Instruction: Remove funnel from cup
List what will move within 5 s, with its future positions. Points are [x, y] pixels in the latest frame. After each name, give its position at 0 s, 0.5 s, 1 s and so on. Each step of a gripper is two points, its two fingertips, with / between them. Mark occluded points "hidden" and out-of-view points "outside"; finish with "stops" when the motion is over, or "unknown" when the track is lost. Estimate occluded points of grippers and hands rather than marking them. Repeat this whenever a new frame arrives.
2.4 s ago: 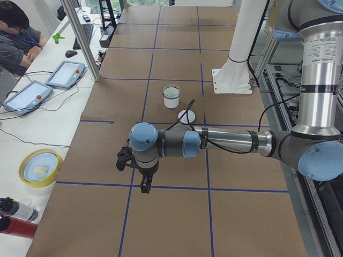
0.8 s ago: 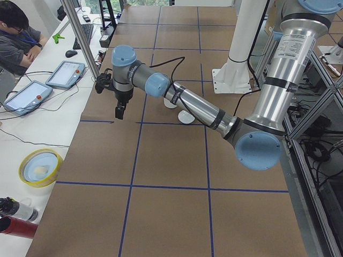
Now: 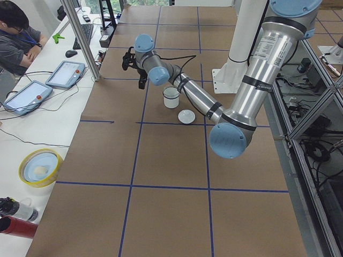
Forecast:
clear glass funnel: [171, 92] [171, 92] [171, 92] [171, 92] [171, 92] [171, 92] [169, 88] [165, 79] [152, 76] [132, 86] [116, 107]
robot's left gripper: [143, 89]/[147, 75] [155, 86]/[155, 74] [166, 89]/[166, 79] [170, 90]/[169, 83] [171, 89]/[170, 83] [171, 89]/[171, 84] [171, 86]/[171, 86] [169, 73]/[169, 73] [152, 65]/[151, 65] [125, 79]/[125, 79] [113, 100]/[113, 99]

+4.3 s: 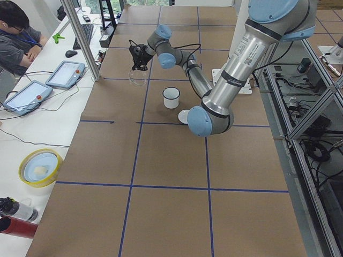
clear glass funnel: [137, 78] [122, 99] [116, 108] [116, 108] [116, 108] [116, 107] [116, 106] [115, 104] [113, 102] [111, 101] [108, 101]
robot's left gripper: [134, 71]/[133, 71] [115, 94]/[115, 93] [113, 103]/[112, 102] [115, 104]/[111, 95] [127, 96]/[124, 83] [156, 98]/[155, 84] [183, 110]/[182, 98] [187, 115]/[186, 105] [186, 116]/[185, 107] stops

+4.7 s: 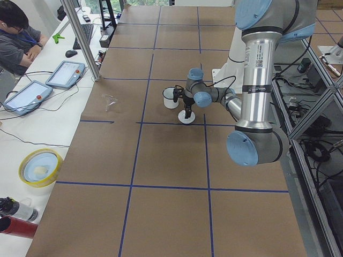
white round lid: [186, 117] [186, 117] [186, 116] [186, 114] [184, 104] [179, 98] [172, 93] [168, 90] [169, 91] stops
robot's left gripper: [187, 119]/[186, 108] [187, 118]/[187, 109] [187, 118]/[187, 111] [187, 115]/[187, 111] [184, 103]/[184, 99] [178, 87]/[178, 83] [170, 86]/[170, 83] [168, 90]/[168, 86] [168, 90]/[168, 86] [171, 90]/[171, 86] [172, 90]/[172, 87]

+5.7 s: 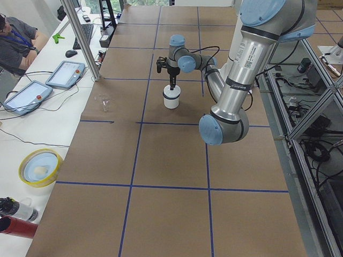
robot's left gripper: [172, 90]/[172, 87] [172, 91]/[172, 87] [172, 91]/[172, 88] [172, 92]/[172, 88] [172, 93]/[172, 85] [164, 92]/[165, 82] [142, 112]/[149, 100] [141, 160]/[149, 143] [159, 195]/[162, 175] [164, 202]/[166, 181] [165, 202]/[167, 181]

